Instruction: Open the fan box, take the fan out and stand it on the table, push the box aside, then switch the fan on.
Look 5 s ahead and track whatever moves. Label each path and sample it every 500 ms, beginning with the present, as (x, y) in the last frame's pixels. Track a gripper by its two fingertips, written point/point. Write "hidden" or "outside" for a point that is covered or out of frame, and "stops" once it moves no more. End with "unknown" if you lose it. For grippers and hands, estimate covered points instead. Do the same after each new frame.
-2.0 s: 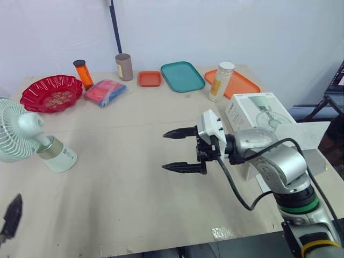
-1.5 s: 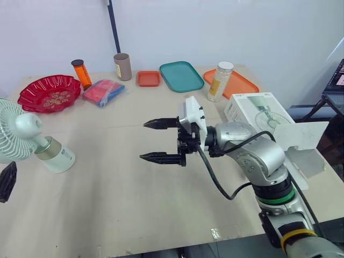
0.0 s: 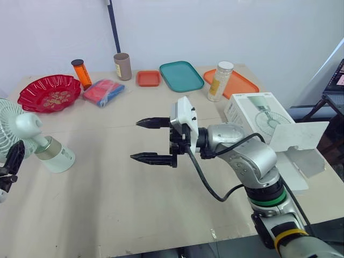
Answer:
mint green desk fan: (29, 137) (39, 128) (50, 119) (80, 120) (109, 122) (115, 122) stops
left gripper: (21, 140)/(0, 135) (31, 129)/(9, 127) (41, 119)/(18, 119) (74, 120)/(52, 119) (106, 121)/(86, 118) (114, 121)/(94, 118) (114, 122)/(95, 118) (115, 122)/(95, 118) (116, 122)/(95, 117) (117, 122)/(95, 117) (105, 130)/(82, 124)
right gripper: (130, 156)/(135, 124) (132, 156)/(138, 124) (133, 156)/(140, 124) (133, 147)/(142, 117) (130, 146)/(141, 121) (129, 141)/(139, 123) (126, 139)/(136, 124) (124, 138)/(133, 125) (124, 136)/(132, 126) (125, 135)/(130, 127) (125, 134)/(129, 128)

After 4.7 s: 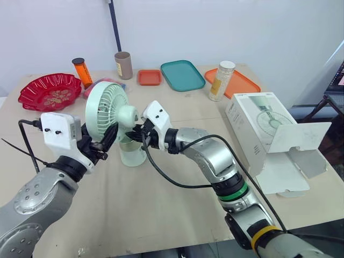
mint green desk fan: (117, 122) (116, 123) (116, 124) (115, 125) (120, 133) (125, 142) (131, 154) (133, 160) stops
left gripper: (117, 123)/(95, 117) (96, 135)/(73, 129) (75, 148)/(51, 142) (54, 161)/(30, 154) (80, 170)/(65, 165) (105, 178)/(101, 175) (119, 175)/(117, 173) (130, 175)/(128, 173) (132, 176)/(130, 173) stops
right gripper: (125, 134)/(130, 127) (125, 135)/(129, 128) (125, 135)/(129, 128) (125, 136)/(128, 129) (130, 144)/(133, 137) (135, 152)/(137, 144) (141, 163)/(143, 154) (142, 168)/(145, 159) stops

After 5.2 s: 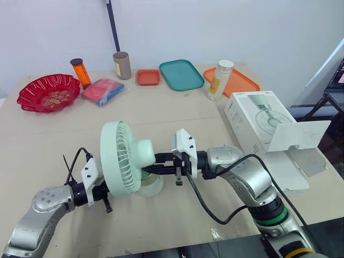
mint green desk fan: (131, 161) (131, 160) (131, 160) (130, 161) (130, 161) (130, 161) (130, 161) (136, 162) (147, 163) stops
right gripper: (141, 169)/(143, 160) (141, 169)/(143, 159) (141, 169)/(143, 159) (141, 169)/(143, 160) (141, 169)/(143, 160) (141, 170)/(143, 160) (141, 170)/(143, 161) (146, 170)/(148, 161) (155, 173)/(157, 162) stops

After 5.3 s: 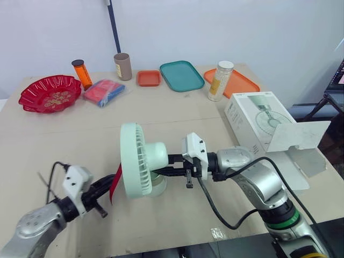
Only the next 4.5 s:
mint green desk fan: (143, 162) (141, 158) (141, 153) (153, 145) (156, 144) (149, 143) (149, 142) (153, 141) stops
left gripper: (118, 177)/(116, 174) (102, 177)/(99, 175) (90, 176)/(87, 175) (95, 172)/(92, 170) (99, 171)/(96, 169) (101, 170)/(98, 168) (103, 169)/(101, 168) (104, 169)/(102, 167) (104, 170)/(101, 168) (99, 170)/(95, 168)
right gripper: (151, 171)/(153, 161) (149, 166)/(151, 157) (149, 161)/(151, 152) (159, 154)/(161, 146) (161, 154)/(163, 145) (157, 152)/(159, 144) (157, 151)/(159, 142) (156, 160)/(161, 133) (165, 162)/(170, 136) (188, 164)/(195, 138)

